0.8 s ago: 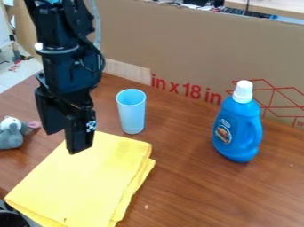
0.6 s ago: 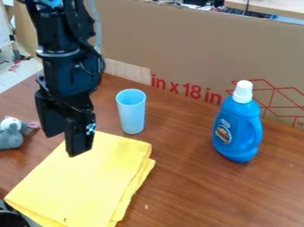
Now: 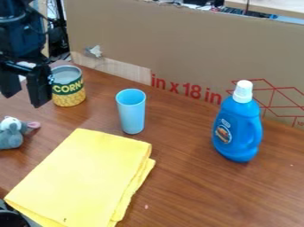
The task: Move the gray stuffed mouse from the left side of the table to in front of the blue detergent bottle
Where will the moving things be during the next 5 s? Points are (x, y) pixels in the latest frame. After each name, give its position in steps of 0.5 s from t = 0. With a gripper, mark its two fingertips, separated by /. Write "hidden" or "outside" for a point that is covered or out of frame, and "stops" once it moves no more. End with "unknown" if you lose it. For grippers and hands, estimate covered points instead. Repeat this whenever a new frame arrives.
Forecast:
gray stuffed mouse: (12, 133) (12, 133) (12, 133) (11, 129) (9, 123) (16, 108) (81, 127) (153, 184) (201, 212) (236, 225) (240, 225)
black robot gripper: (11, 94)/(41, 104) (5, 96)/(35, 104) (1, 110)/(20, 119) (0, 115)/(13, 123) (0, 113)/(12, 120) (5, 101)/(24, 107) (69, 120)/(93, 128) (144, 175)/(168, 186) (191, 208)/(218, 214) (218, 217)/(248, 223) (172, 168)/(207, 191)

